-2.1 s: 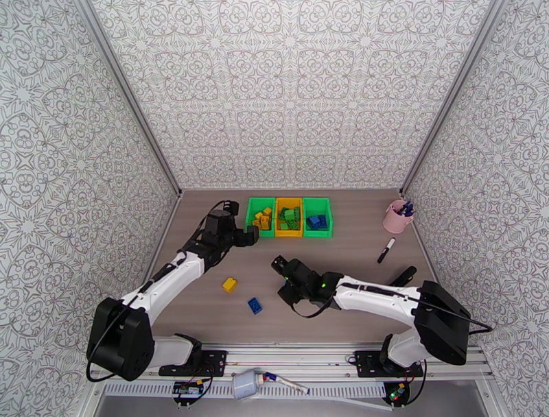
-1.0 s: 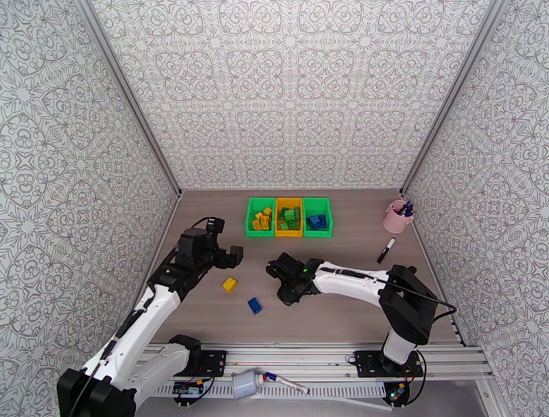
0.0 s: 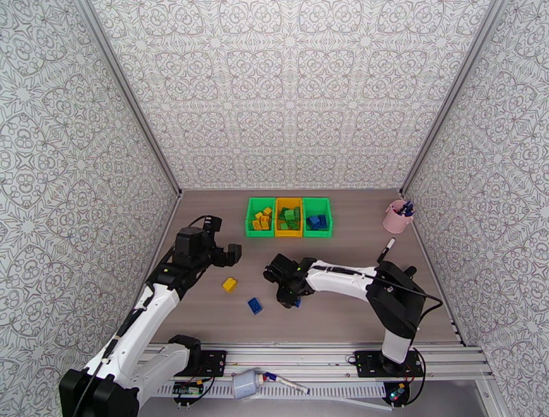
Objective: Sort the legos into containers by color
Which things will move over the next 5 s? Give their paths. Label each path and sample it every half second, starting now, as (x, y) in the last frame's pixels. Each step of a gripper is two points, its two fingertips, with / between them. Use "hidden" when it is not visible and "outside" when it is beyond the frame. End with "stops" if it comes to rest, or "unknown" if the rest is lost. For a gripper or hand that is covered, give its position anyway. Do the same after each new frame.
small blue lego brick: (296, 302) hidden hidden hidden hidden hidden (314, 214) stops
left gripper: (202, 241)/(237, 247) (223, 245)/(256, 257) (245, 252)/(276, 267) (258, 256)/(287, 273) (256, 261)/(285, 275) (249, 275)/(279, 285) (243, 289)/(274, 294) (245, 295)/(269, 300) (248, 301)/(264, 306) (257, 286)/(270, 290) (271, 255)/(284, 259)
right gripper: (287, 305)/(298, 296) (298, 270)/(310, 264) (310, 236)/(323, 233) (316, 213)/(330, 211) (313, 209)/(331, 206) (313, 218)/(337, 212) (312, 227)/(342, 218) (313, 230)/(343, 221) (313, 233)/(344, 224) (316, 239)/(349, 230) (321, 247)/(355, 240)

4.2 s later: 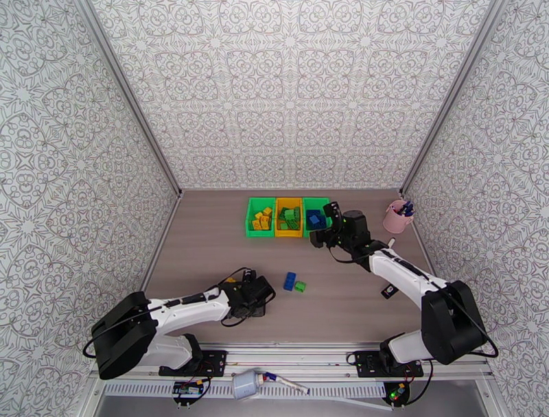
left gripper: (249, 304)/(262, 308) (263, 273)/(276, 277) (277, 243)/(290, 247) (287, 218)/(301, 221) (280, 212)/(301, 215) (273, 206)/(302, 209) (250, 212)/(284, 215) (229, 227)/(263, 237) (232, 234)/(264, 246) (236, 239)/(267, 254) (237, 245)/(268, 262)
right gripper: (313, 234)/(345, 225) (318, 243)/(351, 234) (323, 251)/(357, 243) (325, 259)/(360, 252) (318, 268)/(350, 258) (311, 276)/(340, 263) (297, 286)/(321, 271) (295, 289)/(313, 282) (298, 288)/(311, 285) (298, 284)/(309, 281) (295, 261)/(307, 258)

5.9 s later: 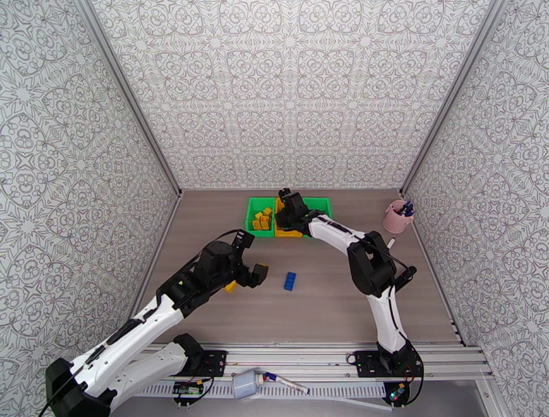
long blue lego brick: (290, 281) (290, 281) hidden hidden (290, 281) hidden hidden hidden (313, 210) stops
left gripper: (233, 251)/(264, 267) (250, 259)/(280, 272) (269, 267)/(294, 277) (280, 274)/(299, 281) (284, 278)/(298, 282) (287, 271)/(299, 275) (300, 228)/(312, 232) (302, 203)/(321, 207) (283, 205)/(311, 211) (257, 230)/(284, 236) (230, 262)/(254, 268)
right gripper: (278, 219)/(293, 215) (287, 217)/(317, 210) (301, 229)/(331, 221) (308, 235)/(337, 226) (310, 237)/(340, 229) (315, 237)/(347, 230) (326, 239)/(361, 235) (330, 242)/(366, 239) (321, 250)/(355, 240) (308, 256)/(339, 242) (296, 260)/(324, 242)

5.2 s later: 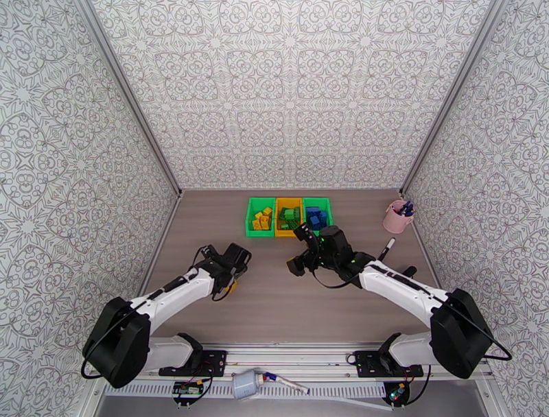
yellow lego brick: (230, 284) hidden hidden hidden hidden hidden hidden hidden (256, 214) stops
left gripper: (220, 275)/(242, 281) (224, 279)/(238, 286) (225, 277)/(237, 284) (233, 256)/(245, 261) (243, 230)/(255, 234) (248, 211)/(262, 215) (232, 221)/(254, 223) (217, 230)/(246, 232) (202, 238)/(238, 240) (191, 240)/(226, 240) (182, 242)/(216, 241)
right gripper: (291, 262)/(318, 243) (291, 262)/(318, 243) (291, 261)/(319, 242) (290, 257)/(319, 240) (289, 251)/(319, 237) (292, 247)/(324, 235) (312, 247)/(346, 238) (333, 246)/(368, 242) (350, 246)/(386, 244) (353, 244)/(388, 242) (354, 242)/(389, 241)

